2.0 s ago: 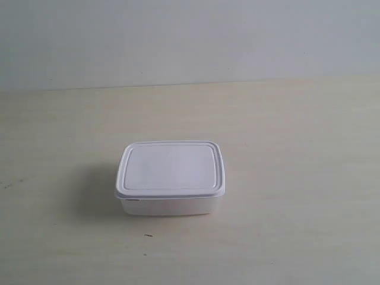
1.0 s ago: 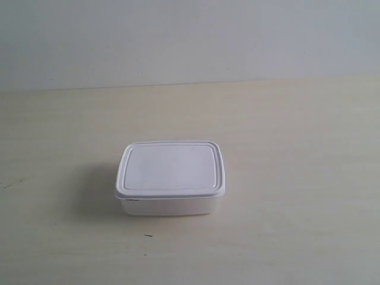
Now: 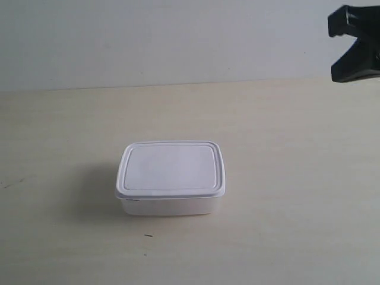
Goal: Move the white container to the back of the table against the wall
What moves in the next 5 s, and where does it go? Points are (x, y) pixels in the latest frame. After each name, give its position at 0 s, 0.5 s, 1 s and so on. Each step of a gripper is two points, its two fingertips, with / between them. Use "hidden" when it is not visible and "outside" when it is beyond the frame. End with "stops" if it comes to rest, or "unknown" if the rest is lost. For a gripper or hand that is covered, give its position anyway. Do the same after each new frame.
white lidded container: (170, 178) (170, 178) (170, 178) (170, 178) (170, 178) (170, 178) (170, 178) (172, 175) (175, 170) (178, 162) (181, 150)
robot's left gripper: outside (32, 155)/(32, 155) (60, 231)/(60, 230) (98, 245)/(98, 245) (127, 219)/(127, 219) (128, 215)/(129, 215) (130, 214)/(130, 214) (131, 203)/(131, 203) (140, 196)/(141, 196) (145, 188)/(145, 187) (154, 176)/(155, 176)
robot's right gripper: (332, 72)/(332, 73) (233, 125)/(233, 125) (224, 221)/(224, 221) (215, 228)/(215, 228) (210, 229)/(210, 229) (207, 220)/(207, 220) (205, 212)/(205, 212) (206, 215)/(206, 215) (206, 208)/(206, 207) (213, 191)/(213, 191) (199, 176)/(200, 176)

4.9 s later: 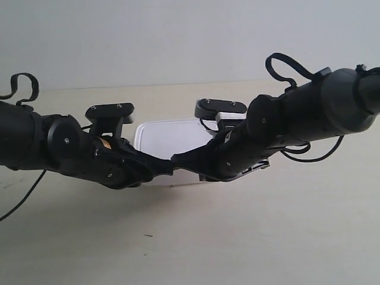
white lidded container: (180, 152) (184, 142) (186, 133) (186, 126) (187, 122) (182, 117) (182, 116) (182, 114) (183, 109) (184, 104) (185, 101)
robot's left gripper: (153, 178)/(154, 178) (156, 162)/(156, 162) (161, 160)/(161, 160) (156, 140)/(157, 140) (161, 144)/(162, 144) (160, 132)/(160, 132) (160, 139)/(160, 139) (160, 135)/(160, 135) (164, 121)/(165, 121) (158, 118)/(158, 118) (161, 114)/(162, 114)
robot's right gripper: (199, 177)/(199, 177) (215, 166)/(215, 166) (219, 151)/(219, 151) (217, 151)/(217, 151) (230, 139)/(230, 139) (222, 128)/(222, 128) (223, 146)/(223, 146) (210, 140)/(211, 140) (202, 124)/(202, 124) (202, 120)/(203, 120) (209, 115)/(209, 115)

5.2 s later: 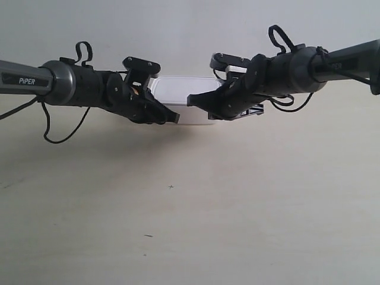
white lidded container: (186, 100) (187, 96) (189, 93) (190, 90) (190, 89) (190, 89) stops
robot's left gripper: (161, 116)/(162, 116) (161, 110)/(162, 110) (166, 106)/(167, 106) (158, 99)/(158, 99) (149, 102)/(149, 102) (132, 78)/(132, 78) stops
robot's right gripper: (210, 118)/(210, 118) (207, 113)/(207, 113) (203, 106)/(203, 107) (206, 104)/(206, 104) (205, 104)/(205, 104) (205, 105)/(205, 105) (205, 99)/(205, 99) (199, 105)/(199, 105) (195, 103)/(195, 103) (196, 103)/(196, 103) (209, 95)/(209, 95)

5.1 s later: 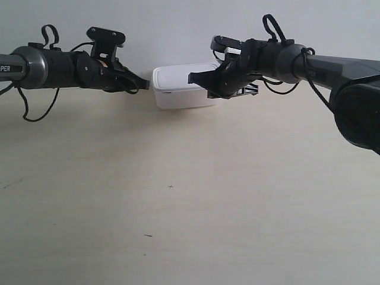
robot's left gripper: (132, 81)/(132, 81) (132, 85)/(132, 85) (132, 87)/(132, 87) (132, 87)/(132, 87) (128, 70)/(128, 70) (97, 29)/(97, 29) outside outside outside outside outside
robot's right gripper: (209, 95)/(210, 95) (209, 95)/(210, 95) (211, 105)/(211, 105) (237, 67)/(237, 67) (257, 67)/(257, 67) (301, 37)/(301, 37) outside outside outside outside outside

